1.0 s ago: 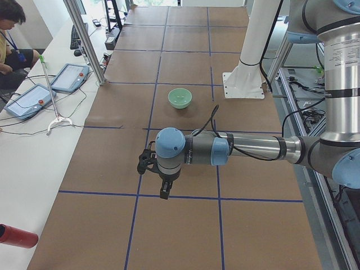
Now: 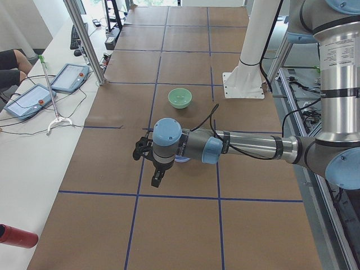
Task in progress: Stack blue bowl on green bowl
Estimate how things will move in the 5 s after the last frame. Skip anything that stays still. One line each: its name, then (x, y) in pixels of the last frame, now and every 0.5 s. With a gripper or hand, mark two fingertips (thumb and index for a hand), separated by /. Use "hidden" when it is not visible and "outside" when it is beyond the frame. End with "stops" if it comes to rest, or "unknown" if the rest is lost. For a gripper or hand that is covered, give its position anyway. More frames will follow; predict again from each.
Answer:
blue bowl: (180, 154) (180, 154) (180, 154) (179, 153) (176, 147) (177, 129) (178, 110) (179, 94) stops
robot gripper: (155, 187)/(158, 178) (163, 179)/(165, 172) (170, 172)/(172, 165) (176, 166)/(177, 160) (176, 159)/(177, 156) (179, 139)/(179, 136) (181, 118)/(181, 115) (184, 101)/(184, 98) (184, 102)/(184, 99) (184, 104)/(184, 100) (180, 110)/(180, 105)
human hand on the left: outside outside outside (15, 73)/(18, 75) (22, 73)/(26, 75) (24, 71)/(27, 73) (26, 69)/(29, 72) (27, 68)/(30, 70) (23, 55)/(25, 56) (10, 27)/(9, 23) (4, 15)/(2, 9)
human hand on the right: outside outside outside (27, 57)/(29, 61) (36, 55)/(37, 59) (37, 53)/(38, 57) (37, 50)/(39, 55) (38, 48)/(40, 53) (31, 42)/(32, 46) (15, 23)/(13, 27) (15, 25)/(11, 29)

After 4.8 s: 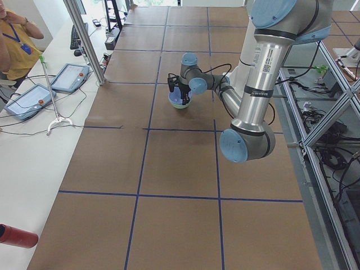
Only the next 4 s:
robot gripper: (184, 105)/(184, 100) (174, 116)/(175, 110) (173, 145)/(175, 138) (173, 175)/(176, 168) (174, 202)/(178, 193) (175, 209)/(179, 199) stops
human hand on the left: (3, 11)/(1, 6) (5, 18)/(2, 13) (6, 20)/(4, 14) (8, 20)/(6, 15) (9, 21)/(8, 15) (11, 25)/(11, 20) (31, 56)/(35, 57) (35, 58)/(38, 59) (35, 59)/(39, 60)
human hand on the right: (7, 12)/(3, 16) (25, 40)/(22, 43) outside outside outside (34, 46)/(36, 51) (11, 17)/(4, 17) stops

